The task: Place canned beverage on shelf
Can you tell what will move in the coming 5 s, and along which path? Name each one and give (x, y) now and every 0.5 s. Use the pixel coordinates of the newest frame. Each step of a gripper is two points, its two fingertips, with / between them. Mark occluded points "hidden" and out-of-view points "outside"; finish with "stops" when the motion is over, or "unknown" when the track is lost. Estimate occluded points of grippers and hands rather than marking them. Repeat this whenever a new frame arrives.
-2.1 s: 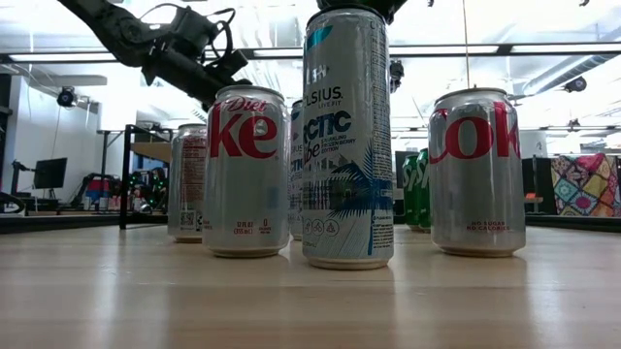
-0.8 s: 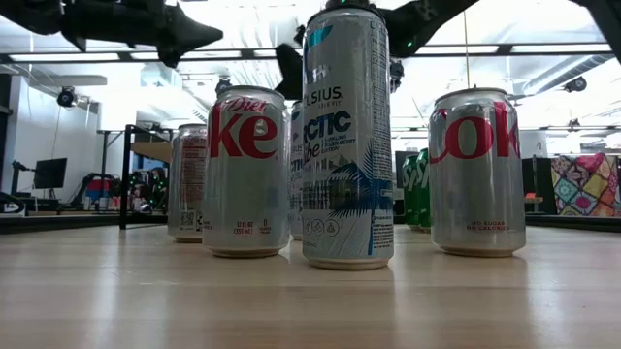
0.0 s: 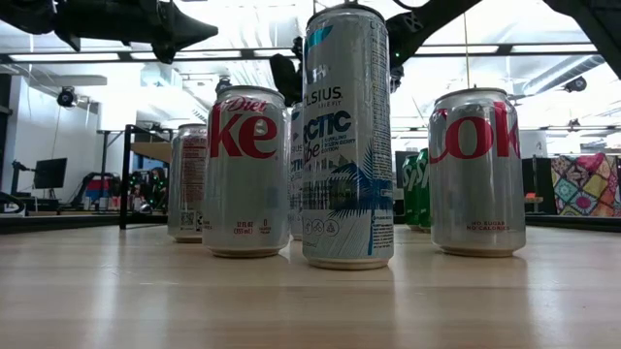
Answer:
robot's left gripper: (215, 30)/(215, 30) (224, 53)/(224, 53) (258, 110)/(258, 110) (267, 126)/(267, 126) (268, 123)/(268, 123) (257, 89)/(257, 89) (239, 40)/(239, 40) outside outside (230, 4)/(230, 4) (230, 5)/(230, 5)
robot's right gripper: (269, 104)/(269, 104) (273, 100)/(273, 100) (281, 86)/(281, 86) (282, 88)/(282, 88) (282, 89)/(282, 89) (276, 75)/(276, 75) (283, 68)/(283, 68) (318, 67)/(318, 67) (327, 70)/(327, 71) (325, 64)/(326, 80) (315, 82)/(320, 101)

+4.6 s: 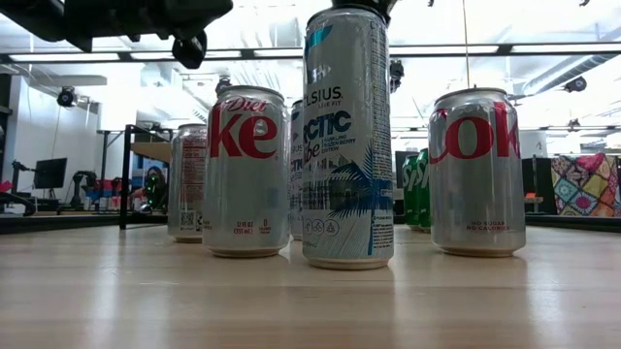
slim white Celsius can: (318, 170) (318, 170) (318, 170) (318, 161) (318, 140) (310, 89) (298, 62) (291, 54) (289, 52) (283, 45) (263, 30)
robot's left gripper: (230, 5)/(230, 5) (230, 5)/(230, 5) (230, 6)/(230, 6) (233, 10)/(233, 10) (234, 10)/(234, 10) (242, 25)/(238, 18) (266, 56)/(253, 33) (288, 72)/(275, 50) (307, 77)/(295, 58) (303, 66)/(302, 51) (261, 33)/(261, 16)
robot's right gripper: (320, 66)/(324, 86) (315, 83)/(320, 102) (307, 108)/(314, 118) (304, 143)/(308, 145) (307, 137)/(309, 139) (304, 50)/(305, 61) (296, 23)/(294, 33) (288, 15)/(286, 24) (290, 16)/(287, 25) outside/(291, 10) outside

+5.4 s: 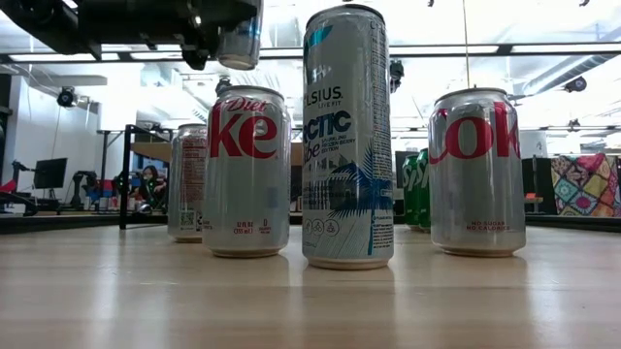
slim white Celsius can: (244, 15) (248, 19) (249, 20) (259, 16) (268, 13) (286, 40) (301, 72) (309, 87) (311, 90) stops
robot's left gripper: (253, 30)/(254, 13) (256, 33)/(259, 17) (257, 35)/(261, 19) (256, 35)/(261, 13) (247, 35)/(250, 14) (217, 9)/outside (194, 1)/outside outside outside outside outside
robot's right gripper: outside outside outside outside outside (271, 13)/(284, 24) (279, 43)/(291, 54) (291, 62)/(305, 73) (290, 64)/(303, 73) (293, 67)/(307, 75) (293, 71)/(308, 79)

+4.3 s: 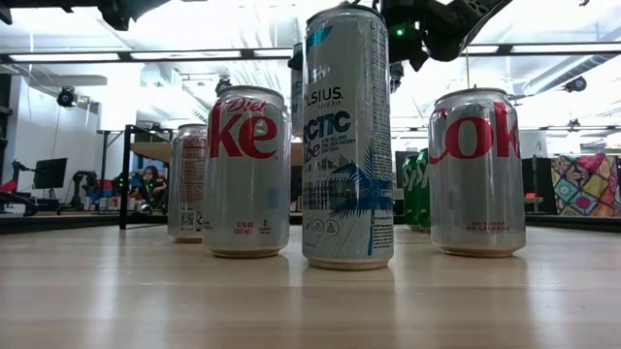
robot's right gripper: (289, 64)/(303, 72) (292, 69)/(307, 77) (295, 73)/(311, 81) (295, 78)/(311, 85) (294, 78)/(312, 86) (293, 69)/(312, 78) (288, 40)/(306, 50) (274, 5)/(290, 20) (293, 30)/(296, 31) (283, 48)/(283, 48) (294, 59)/(294, 59)

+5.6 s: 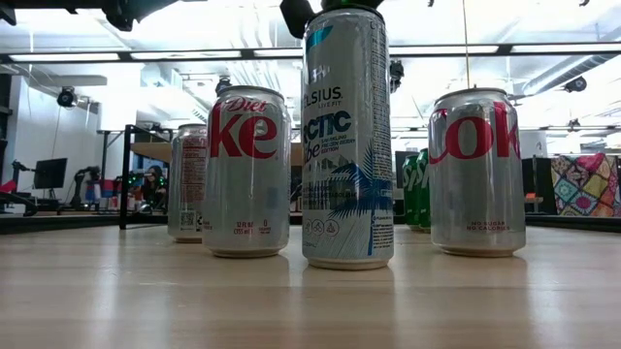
robot's left gripper: outside outside outside outside outside outside outside (212, 7)/outside (268, 41)/(280, 40) (292, 83)/(298, 86) (301, 105)/(301, 105)
robot's right gripper: (305, 64)/(305, 64) (297, 76)/(297, 76) (305, 79)/(305, 79) (307, 73)/(308, 73) (324, 90)/(324, 90) (323, 90)/(324, 90) (321, 90)/(321, 91) (328, 60)/(328, 60) (342, 71)/(342, 72) (357, 77)/(357, 77) (363, 87)/(363, 87)

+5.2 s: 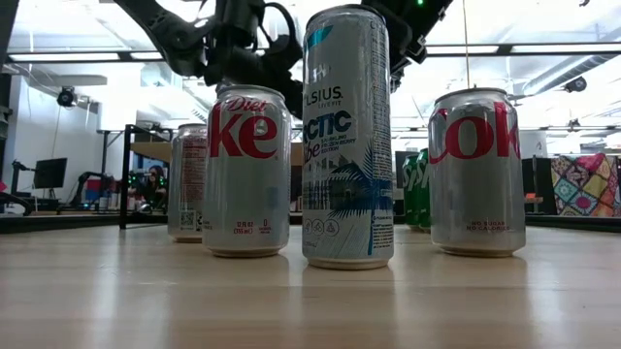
robot's left gripper: (307, 102)/(307, 102) (302, 94)/(302, 94) (267, 48)/(267, 48) (223, 48)/(223, 48) (207, 43)/(207, 43) (204, 42)/(204, 42) stops
robot's right gripper: (363, 87)/(363, 87) (363, 87)/(363, 87) (327, 77)/(328, 77) (294, 57)/(294, 57) (296, 83)/(297, 83) (299, 84)/(299, 84) (304, 84)/(305, 84) (307, 82)/(307, 82) (304, 73)/(304, 73) (291, 66)/(291, 67) (309, 75)/(309, 75)

